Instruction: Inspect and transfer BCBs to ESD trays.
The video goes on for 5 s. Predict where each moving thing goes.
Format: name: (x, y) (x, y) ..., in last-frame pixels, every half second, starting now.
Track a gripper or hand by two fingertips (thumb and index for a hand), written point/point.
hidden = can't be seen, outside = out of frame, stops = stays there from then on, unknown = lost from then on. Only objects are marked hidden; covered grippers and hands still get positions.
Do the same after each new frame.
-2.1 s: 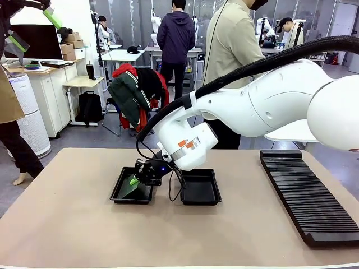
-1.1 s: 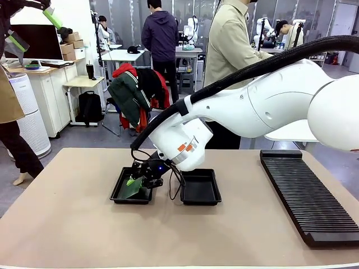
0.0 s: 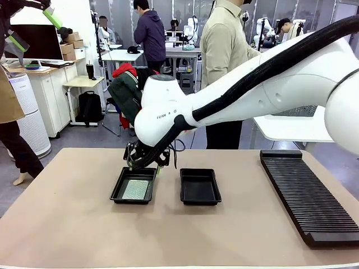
robot's left gripper: (60, 29)/(29, 48) (60, 29)/(29, 48) (60, 29)/(29, 48) (60, 29)/(29, 48) (60, 29)/(29, 48) (60, 29)/(29, 48) (60, 29)/(29, 48) (60, 29)/(29, 48) (67, 46)/(37, 63) (82, 92)/(52, 103) (101, 135)/(71, 142)
robot's right gripper: (156, 172)/(132, 168) (162, 161)/(136, 160) (162, 161)/(137, 159) (162, 161)/(136, 159) (162, 161)/(136, 159) (162, 161)/(136, 159) (162, 161)/(136, 159) (162, 161)/(136, 159) (164, 155)/(138, 152) (180, 155)/(154, 147) (190, 155)/(167, 142)

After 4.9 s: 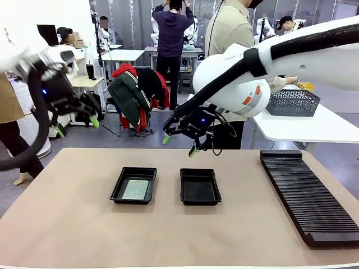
hand on the left: (295, 77)/(298, 78) (295, 75)/(298, 76) (292, 72)/(295, 73) outside outside outside outside outside outside (294, 98)/(295, 102) (295, 97)/(297, 102)
robot's left gripper: (97, 128)/(67, 136) (114, 157)/(86, 161) (121, 169)/(96, 169) (129, 177)/(107, 175) (130, 183)/(108, 181) (131, 184)/(109, 182) (130, 184)/(109, 182) (127, 185)/(112, 184) (125, 186)/(118, 185) (123, 185)/(120, 185) (121, 185)/(120, 185)

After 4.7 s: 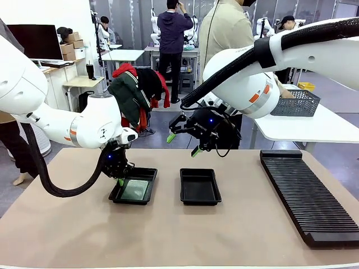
green circuit board: (135, 189) (134, 189) (133, 189) (130, 188) (125, 186) (108, 182) (84, 181) (72, 182) (70, 187) stops
black plastic tray: (133, 186) (133, 186) (131, 185) (129, 184) (123, 182) (106, 178) (81, 176) (68, 177) (67, 182) stops
hand on the left: (294, 98)/(295, 102) (296, 97)/(297, 102) outside outside outside outside (280, 74)/(280, 78) stops
robot's left gripper: (121, 185)/(121, 185) (121, 185)/(120, 185) (121, 185)/(120, 185) (119, 184)/(118, 184) (114, 182)/(113, 182) (97, 177)/(96, 178) (70, 176)/(69, 176) (55, 177)/(55, 177) (56, 184)/(55, 184) stops

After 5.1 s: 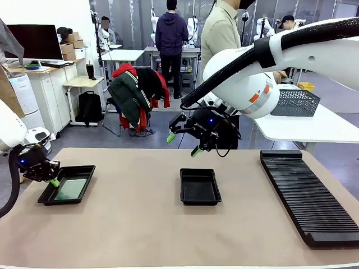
hand on the left: (281, 75)/(280, 81) (285, 74)/(287, 77) (286, 74)/(288, 77) (285, 74)/(287, 76) (285, 73)/(287, 77) (285, 75)/(288, 78) (286, 77)/(290, 81) (287, 73)/(290, 73) (286, 72)/(288, 71) stops
robot's left gripper: (57, 186)/(56, 186) (61, 182)/(52, 184) (61, 175)/(42, 177) (58, 164)/(34, 165) (57, 156)/(33, 155) (57, 154)/(29, 152) stops

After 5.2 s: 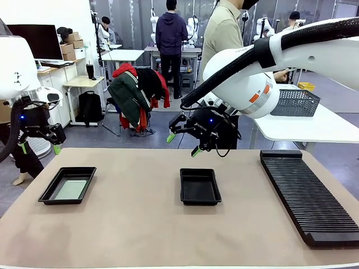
green circuit board: hidden hidden hidden (309, 152) (307, 166) (305, 178) stops
hand on the left: (286, 71)/(289, 69) outside outside (187, 135)/(186, 138) (187, 135)/(186, 138) (187, 134)/(186, 137) (181, 139)/(179, 143) (180, 144)/(177, 149) (192, 146)/(189, 151) (214, 139)/(210, 144) (227, 132)/(223, 137)
hand on the right: outside outside outside (310, 143)/(314, 147) (307, 157)/(311, 162) (306, 169)/(310, 175) (282, 148)/(289, 153) (253, 132)/(257, 135) outside outside outside
robot's right gripper: (191, 155)/(169, 141) (191, 155)/(169, 141) (191, 155)/(169, 141) (191, 155)/(169, 141) (191, 155)/(169, 141) (191, 155)/(169, 141) (191, 155)/(169, 141) (191, 155)/(169, 141) (191, 154)/(169, 141) (221, 146)/(197, 140) (268, 125)/(251, 129)

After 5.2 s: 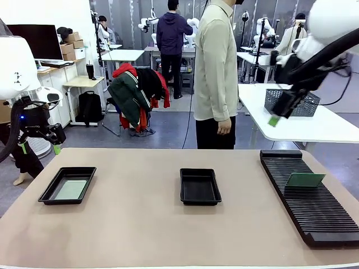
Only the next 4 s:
hand on the left: (230, 130)/(225, 134) (234, 131)/(229, 136) (238, 132)/(233, 137) (240, 132)/(234, 136) (239, 129)/(233, 134) (238, 127)/(232, 132) (236, 127)/(229, 132) (238, 126)/(232, 130) (238, 127)/(236, 133)
robot's right gripper: (286, 117)/(274, 124) (325, 110)/(331, 122) (342, 110)/(358, 125) (345, 111)/outside (345, 111)/outside (340, 115)/(358, 130) (324, 135)/(339, 151) (314, 149)/(326, 166) (308, 160)/(319, 177)

